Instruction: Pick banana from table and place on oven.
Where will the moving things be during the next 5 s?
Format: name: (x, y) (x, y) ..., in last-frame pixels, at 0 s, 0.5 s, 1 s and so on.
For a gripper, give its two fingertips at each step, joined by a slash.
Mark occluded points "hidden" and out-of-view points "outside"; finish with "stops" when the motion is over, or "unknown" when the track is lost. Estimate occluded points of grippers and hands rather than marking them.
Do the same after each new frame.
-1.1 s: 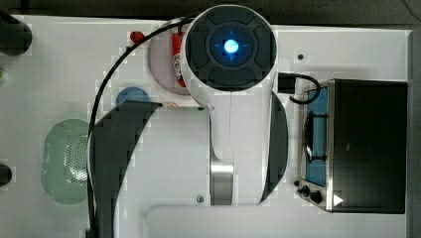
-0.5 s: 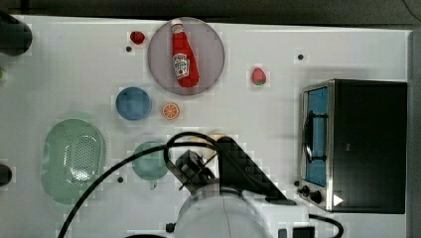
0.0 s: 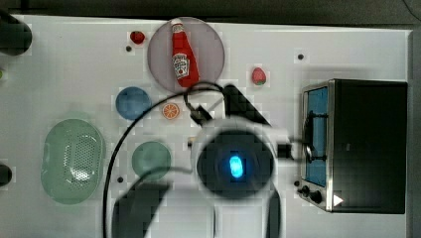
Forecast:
peeled toy banana: (210, 143) (210, 143) (210, 143) hidden hidden hidden hidden (295, 122) hidden hidden hidden
gripper: (235, 150)/(208, 120) (228, 159)/(209, 137) (222, 156)/(203, 135) (216, 152)/(200, 134) (208, 147)/(200, 139) (211, 150)/(203, 142) (218, 124)/(207, 112) (294, 132)/(283, 117) (375, 159)/(366, 147) (385, 155)/(369, 140) (394, 147)/(363, 123)

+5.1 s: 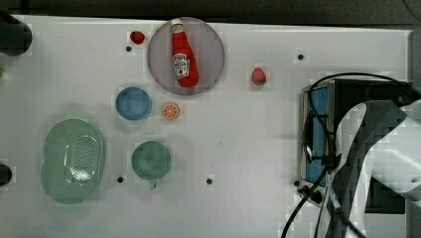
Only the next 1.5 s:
gripper: (385, 153)/(355, 129) (329, 142)/(297, 111) (213, 158)/(180, 119) (229, 163)/(203, 123)

